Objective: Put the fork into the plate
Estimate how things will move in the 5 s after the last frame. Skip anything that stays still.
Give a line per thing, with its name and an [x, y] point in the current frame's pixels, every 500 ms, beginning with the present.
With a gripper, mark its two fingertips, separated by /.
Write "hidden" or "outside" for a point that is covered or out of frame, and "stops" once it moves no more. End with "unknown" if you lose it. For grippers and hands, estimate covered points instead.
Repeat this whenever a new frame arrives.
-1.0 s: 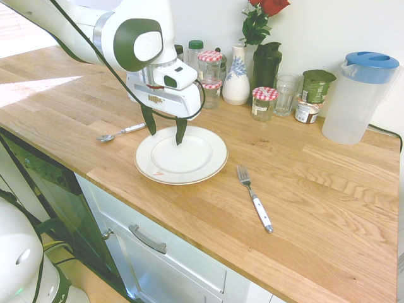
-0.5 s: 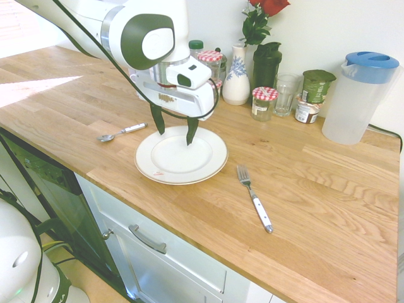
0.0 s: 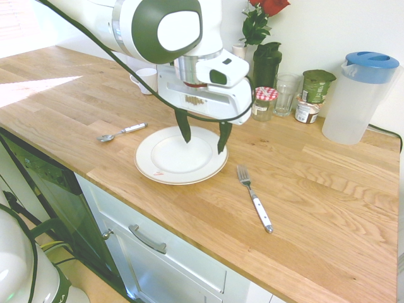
fork with white handle: [254, 199] [254, 199] [254, 199] [254, 199] [254, 199] [258, 201] [259, 198] [245, 178] [223, 152] [207, 140] [193, 136]
gripper: [220, 149]/[191, 139] [270, 183]/[234, 172] [283, 200]/[248, 191] [281, 200]/[247, 193] [273, 200]/[249, 195] [268, 202]/[254, 199] [260, 199]/[258, 198] [248, 178]/[248, 178] [231, 152]/[231, 152] [185, 119]/[185, 119] [179, 124]/[179, 124]

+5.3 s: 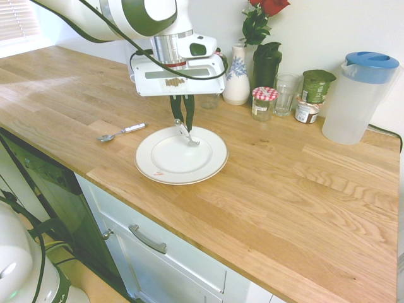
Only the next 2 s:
fork with white handle: [186, 133] [197, 140] [201, 143] [200, 146] [199, 150]
gripper: [186, 126]/[186, 126] [197, 135]/[197, 135] [200, 139]/[200, 139] [200, 143]/[200, 143] [205, 144]/[199, 144]

